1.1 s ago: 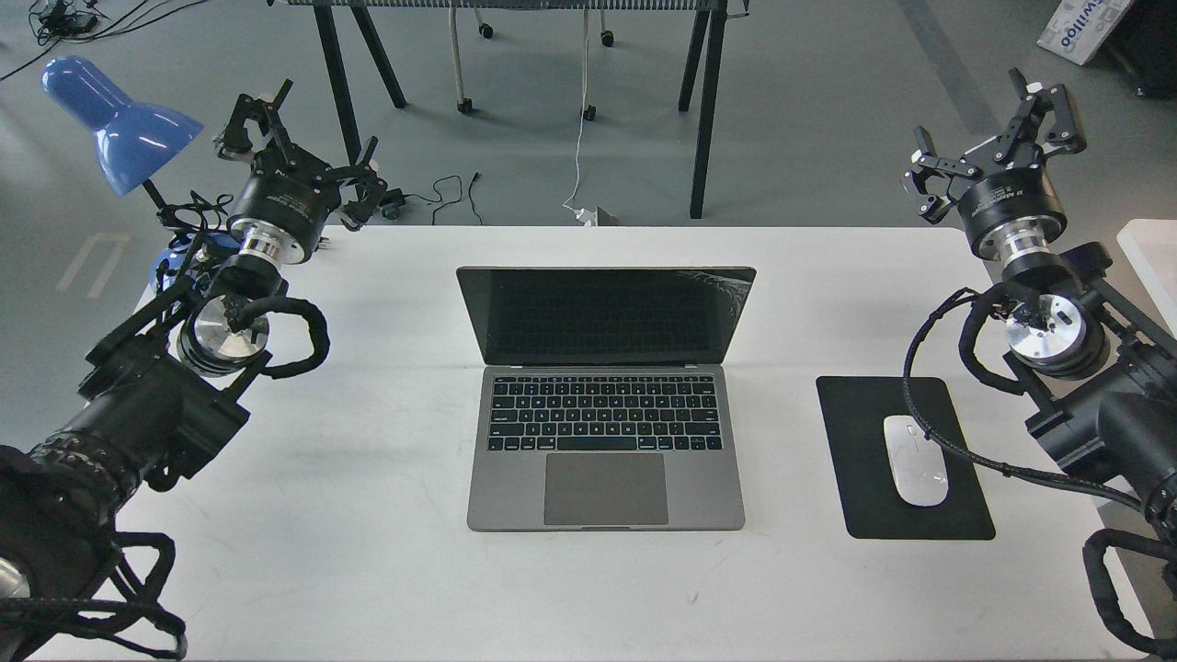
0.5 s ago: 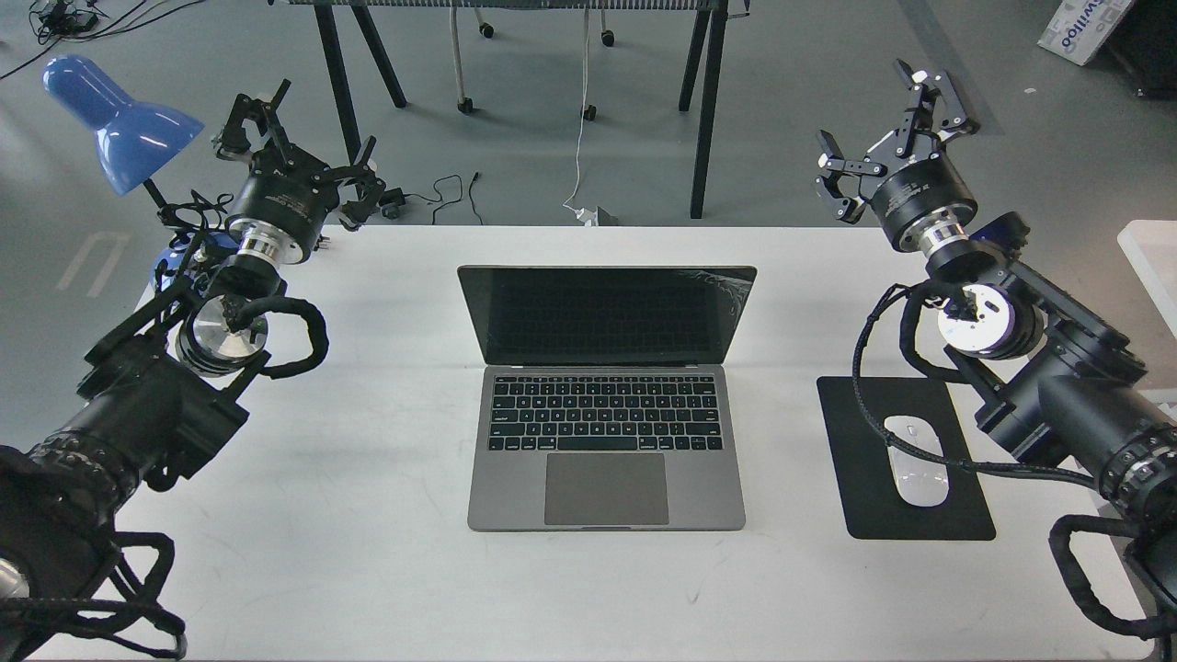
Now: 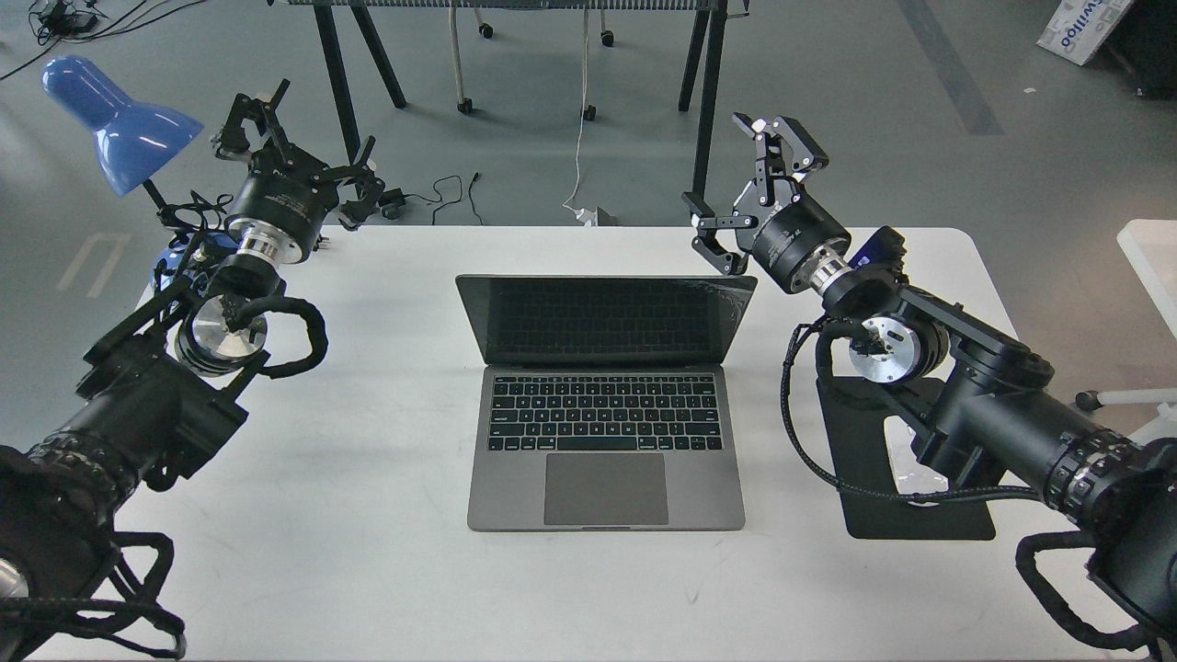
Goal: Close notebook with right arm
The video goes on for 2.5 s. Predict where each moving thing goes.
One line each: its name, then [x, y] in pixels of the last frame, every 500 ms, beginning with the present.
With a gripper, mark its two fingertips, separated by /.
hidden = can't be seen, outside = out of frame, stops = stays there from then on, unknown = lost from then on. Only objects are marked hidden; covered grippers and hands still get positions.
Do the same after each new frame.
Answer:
grey laptop: [605, 403] [605, 436] [605, 444] stops
robot's right gripper: [738, 120]/[692, 192] [685, 239]/[657, 311] [649, 359]/[651, 423] [651, 382]/[661, 441] [719, 213]/[696, 282] [948, 21]/[873, 99]

